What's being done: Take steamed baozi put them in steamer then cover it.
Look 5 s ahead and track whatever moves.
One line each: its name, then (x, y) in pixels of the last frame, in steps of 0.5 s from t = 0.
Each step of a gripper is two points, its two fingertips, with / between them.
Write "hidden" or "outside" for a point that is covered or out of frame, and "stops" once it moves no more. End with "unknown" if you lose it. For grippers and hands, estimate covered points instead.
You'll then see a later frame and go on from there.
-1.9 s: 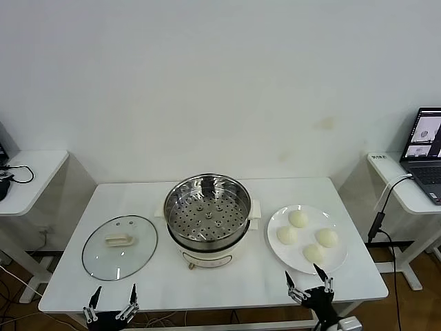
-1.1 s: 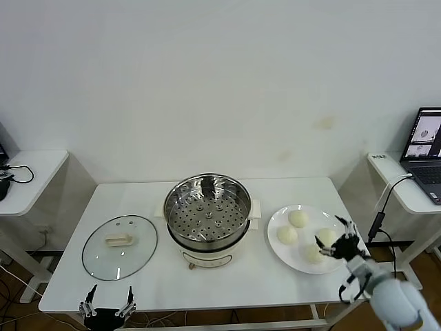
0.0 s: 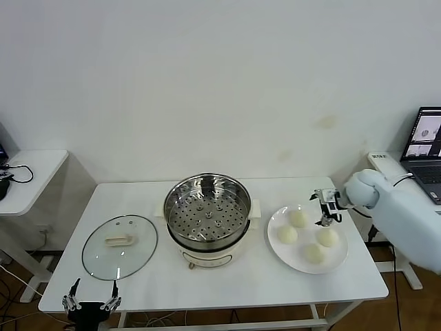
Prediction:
white baozi: (298, 219) (298, 219) (298, 219) (301, 212) (292, 197) (266, 167) (223, 172) (209, 186) (206, 194) stops
robot's left gripper: (79, 280)/(114, 281) (73, 276)/(109, 277) (71, 275)/(107, 275) (72, 274)/(108, 275) (76, 273)/(111, 274) (77, 265)/(113, 266) (69, 263)/(106, 264) (70, 262)/(106, 262) (70, 260)/(106, 260) (72, 259)/(109, 260) (75, 257)/(112, 258)
robot's right gripper: (313, 203)/(317, 225) (305, 207)/(310, 229) (299, 210)/(303, 228) (301, 210)/(304, 224) (300, 188)/(303, 202) (264, 155)/(268, 171) (210, 168)/(221, 182) (205, 184)/(219, 194) (201, 192)/(215, 199) (200, 184)/(220, 195) (219, 165)/(236, 184)

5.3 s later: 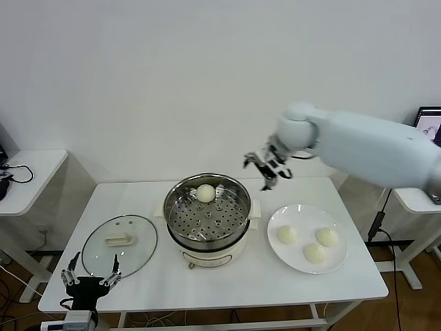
white baozi: (287, 234) (287, 234) (287, 234) (287, 234) (287, 231) (288, 222) (279, 197) (236, 188) (207, 192) (188, 204) (185, 208)
robot's right gripper: (255, 170)/(269, 193) (297, 200)/(307, 224) (297, 217)/(304, 241) (288, 224)/(295, 246) (286, 227)/(290, 244) (290, 215)/(294, 231) (283, 180)/(287, 197) (234, 171)/(238, 188) (204, 188)/(205, 205) (191, 196)/(191, 213) (189, 200)/(188, 217)

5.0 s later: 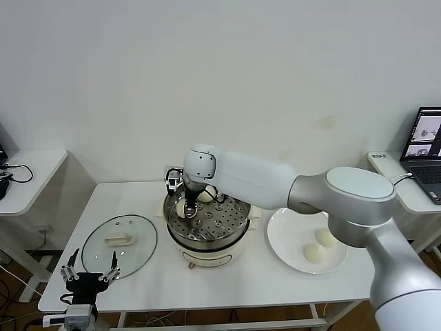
white baozi: (314, 253) (314, 253) (314, 253) (314, 253) (314, 253) (314, 253) (314, 252) (313, 233) (287, 197) (249, 181) (215, 203)
robot's left gripper: (77, 250)/(113, 252) (78, 249)/(113, 251) (81, 248)/(117, 251) (84, 251)/(119, 254) (85, 253)/(120, 257) (83, 254)/(119, 258) (82, 253)/(118, 257) (82, 252)/(117, 255) (82, 252)/(117, 255) (76, 253)/(112, 256) (70, 256)/(106, 257)
robot's right gripper: (189, 200)/(188, 217) (201, 187)/(202, 211) (245, 181)/(251, 206) (301, 203)/(308, 228) (322, 230)/(329, 255) (318, 239)/(325, 263) (314, 244)/(319, 262) (314, 228)/(318, 244) (293, 179)/(296, 195) (243, 173)/(249, 189) (206, 197)/(218, 211)

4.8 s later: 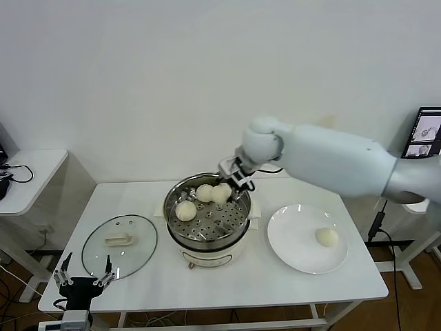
white baozi: (221, 193) (206, 217) (205, 224) (205, 229) stops
white baozi: (327, 237) (327, 237) (327, 237) (327, 237) (327, 237) (327, 237) (327, 237) (327, 237) (327, 235) (326, 232) (315, 201)
robot's right gripper: (217, 187)/(227, 203) (200, 212)/(215, 223) (197, 222)/(213, 231) (196, 213)/(220, 226) (233, 184)/(252, 205) (298, 189)/(309, 213) (327, 212)/(334, 235) (330, 223)/(335, 246) (329, 228)/(332, 247) (328, 226)/(330, 241) (317, 194)/(320, 210)

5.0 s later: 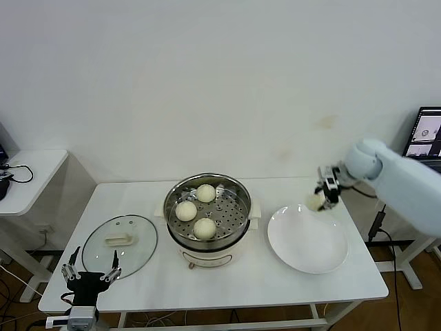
white baozi: (315, 201) (274, 176) (229, 190) (225, 203) (225, 209) stops
robot's left gripper: (78, 249)/(114, 252) (78, 247)/(113, 250) (74, 249)/(110, 252) (74, 249)/(110, 252) (74, 250)/(109, 252) (73, 250)/(109, 252) (74, 248)/(109, 251) (75, 246)/(110, 248) (76, 236)/(107, 245) (93, 238)/(104, 255) (102, 232)/(107, 249)
robot's right gripper: (317, 194)/(320, 210) (275, 167)/(278, 184) (232, 181)/(234, 198) (227, 197)/(228, 213) (227, 200)/(228, 216) (228, 191)/(229, 214) (234, 166)/(230, 192) (251, 154)/(234, 175) (301, 183)/(274, 193) (354, 234)/(324, 236) (369, 258)/(338, 257)

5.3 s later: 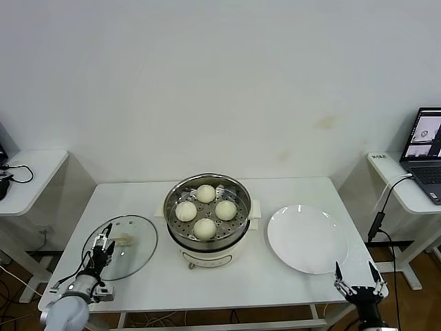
glass lid with cream handle: (120, 248) (120, 248) (120, 248) (118, 247) (113, 244) (103, 234) (101, 214) (141, 205) (182, 202) (205, 205) (207, 207)
robot's left gripper: (109, 225)/(113, 243) (113, 219)/(116, 236) (112, 216)/(115, 232) (113, 224)/(114, 229) (111, 222)/(111, 224) (95, 214)/(96, 216) (88, 187)/(89, 189) (130, 178)/(130, 180) (174, 176)/(174, 178) (198, 177)/(198, 179) (202, 181)/(202, 183)
robot's right gripper: (372, 265)/(341, 263) (372, 272)/(341, 270) (370, 273)/(339, 271) (367, 273)/(336, 272) (364, 272)/(333, 272) (357, 269)/(327, 270) (352, 266)/(322, 268) (346, 267)/(316, 270) (338, 272)/(309, 276) (334, 274)/(306, 279) (331, 275)/(303, 280)

